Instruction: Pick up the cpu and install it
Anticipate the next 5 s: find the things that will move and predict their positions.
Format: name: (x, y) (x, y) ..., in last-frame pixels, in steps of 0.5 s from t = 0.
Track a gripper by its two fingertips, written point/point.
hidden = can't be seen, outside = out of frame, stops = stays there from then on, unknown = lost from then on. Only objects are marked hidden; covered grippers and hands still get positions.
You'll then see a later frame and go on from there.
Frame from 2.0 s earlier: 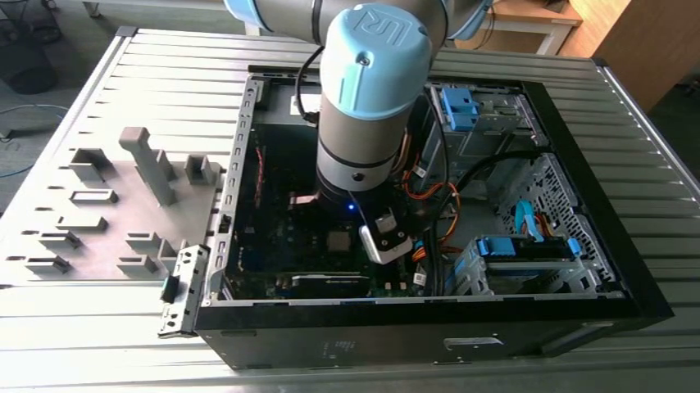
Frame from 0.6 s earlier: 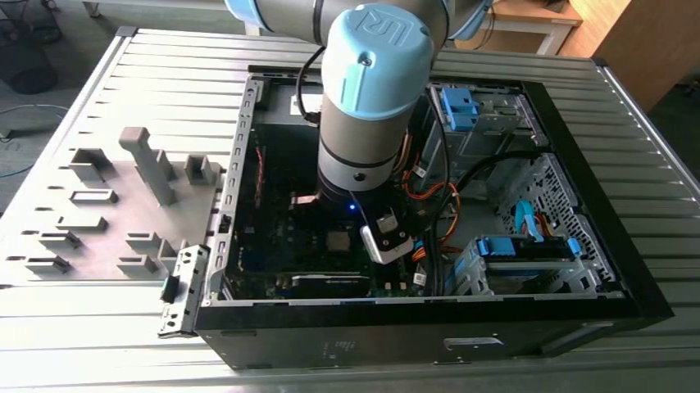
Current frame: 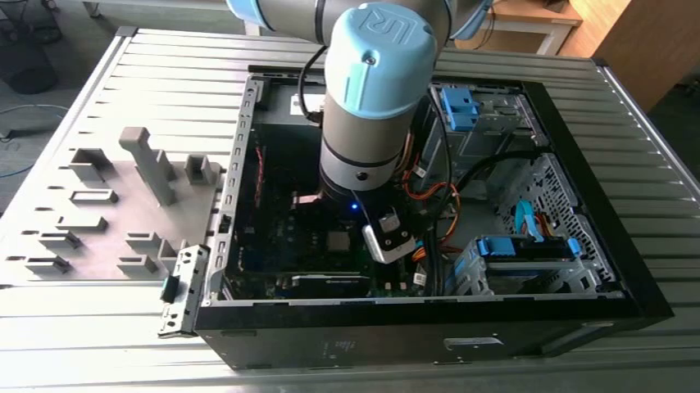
gripper: (362, 240)/(331, 239) (362, 236)/(331, 236) (362, 236)/(331, 235) (362, 236)/(331, 236) (355, 236)/(338, 236) (349, 236)/(344, 236) (347, 236)/(346, 236) (347, 239)/(346, 239) stops

